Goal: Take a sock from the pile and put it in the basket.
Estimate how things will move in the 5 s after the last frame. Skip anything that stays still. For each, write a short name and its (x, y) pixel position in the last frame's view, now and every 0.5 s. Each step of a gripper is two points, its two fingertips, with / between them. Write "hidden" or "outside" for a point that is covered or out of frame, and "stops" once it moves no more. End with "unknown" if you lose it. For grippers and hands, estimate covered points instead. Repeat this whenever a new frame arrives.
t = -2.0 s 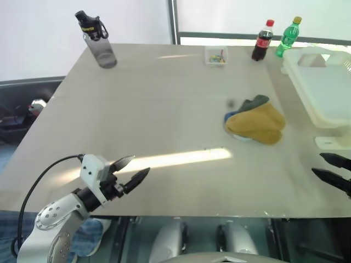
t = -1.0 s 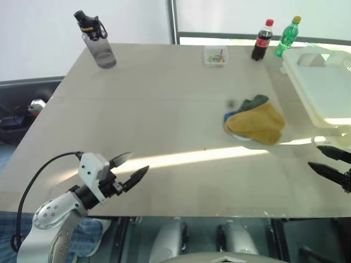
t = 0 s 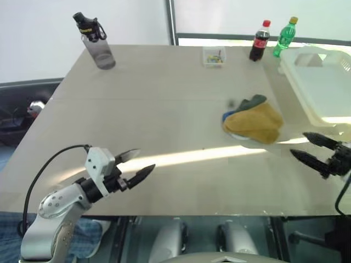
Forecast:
mustard yellow sock: (254, 119) (254, 119) (253, 118) (251, 117) (251, 117) (251, 117) (250, 118) (247, 118) (245, 119) (217, 138) (196, 149)
right gripper: (303, 133)/(290, 150) (258, 126)/(242, 144) (244, 117)/(226, 133) (233, 124)/(230, 134) (234, 120)/(231, 128) (233, 120)/(230, 125) (232, 121)/(229, 125) (230, 124)/(227, 127) (227, 126)/(225, 129) (204, 146)/(202, 148) (180, 152)/(179, 155)

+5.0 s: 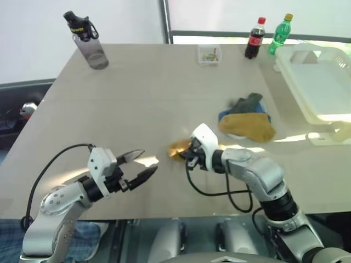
mustard yellow sock: (196, 149) (197, 150) (197, 150) (195, 155) (201, 160) (202, 160) (203, 160) (203, 161) (203, 161) (194, 165) (188, 168)
mustard yellow sock: (248, 127) (248, 127) (248, 127) (248, 127) (249, 127) (249, 127) (248, 127) (247, 126) (230, 129) (200, 136) (183, 141)
right gripper: (180, 152)/(179, 155) (199, 151)/(194, 159) (217, 154)/(213, 161) (216, 160)/(214, 167) (225, 162)/(222, 167) (230, 143)/(225, 150) (236, 123)/(228, 134) (233, 122)/(228, 128) (216, 122)/(214, 125) (185, 135)/(182, 138) (175, 139)/(171, 147)

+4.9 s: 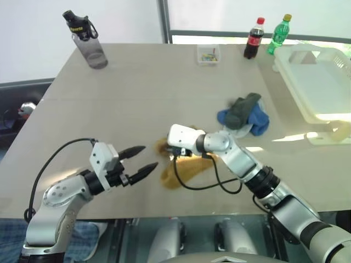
mustard yellow sock: (183, 141) (183, 141) (183, 141) (183, 141) (183, 141) (187, 139) (187, 139) (187, 140) (190, 149) (191, 159) (189, 162)
left gripper: (146, 146)/(159, 162) (146, 148)/(159, 162) (146, 146)/(159, 157) (151, 146)/(160, 153) (158, 144)/(166, 149) (162, 142)/(170, 147) (164, 142)/(168, 145) (164, 149)/(166, 151) (164, 163)/(166, 165) (166, 173)/(168, 175) (167, 176)/(169, 177)
right gripper: (167, 144)/(164, 149) (197, 126)/(190, 143) (217, 129)/(207, 143) (211, 134)/(202, 142) (206, 137)/(198, 142) (209, 136)/(207, 139) (209, 136)/(207, 138) (211, 131)/(209, 133) (214, 135)/(213, 138) (216, 145)/(214, 147) (213, 148)/(210, 151)

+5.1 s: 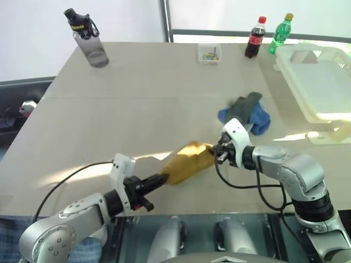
mustard yellow sock: (189, 166) (189, 165) (189, 165) (191, 165) (196, 162) (199, 160) (199, 159) (203, 161) (205, 161) (207, 159) (212, 155)
mustard yellow sock: (188, 162) (188, 162) (188, 162) (190, 161) (195, 159) (198, 158) (198, 157) (202, 158) (204, 159) (206, 157) (211, 153)
left gripper: (167, 175)/(169, 176) (164, 177)/(167, 179) (160, 169)/(173, 176) (160, 166)/(174, 173) (161, 156)/(175, 163) (165, 152)/(176, 157) (173, 153)/(178, 156) (184, 157)/(187, 159) (185, 162)/(188, 164) (203, 165)/(206, 167) (211, 149)/(213, 151)
right gripper: (211, 147)/(209, 150) (217, 146)/(205, 159) (211, 129)/(200, 148) (209, 140)/(199, 158) (218, 148)/(207, 162) (222, 148)/(210, 161) (223, 143)/(211, 157) (223, 146)/(212, 158) (219, 151)/(212, 159) (219, 152)/(212, 158) (221, 152)/(215, 159)

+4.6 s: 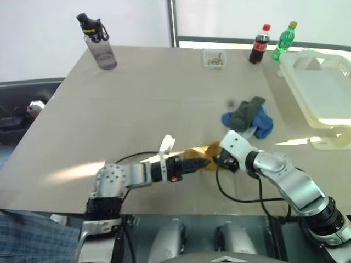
mustard yellow sock: (207, 158) (213, 155) (219, 151) (224, 150) (227, 151) (225, 152) (226, 154) (225, 154) (225, 155) (237, 147) (290, 105)
mustard yellow sock: (207, 157) (213, 153) (218, 148) (223, 148) (227, 149) (225, 150) (226, 152) (225, 153) (225, 153) (237, 145) (290, 103)
left gripper: (208, 160)/(211, 162) (211, 147)/(214, 148) (215, 134)/(217, 135) (221, 138)/(223, 140) (226, 139)/(228, 141) (225, 148)/(228, 150) (217, 149)/(220, 150) (206, 148)/(210, 150) (193, 145)/(197, 149) (171, 135)/(178, 149) (165, 124)/(172, 145)
right gripper: (219, 152)/(212, 158) (222, 152)/(216, 159) (224, 152)/(220, 159) (228, 146)/(222, 153) (252, 141)/(234, 153) (235, 148)/(216, 156) (230, 150)/(216, 155) (227, 150)/(219, 154) (225, 150)/(222, 153) (236, 143)/(234, 145) (291, 100)/(289, 103)

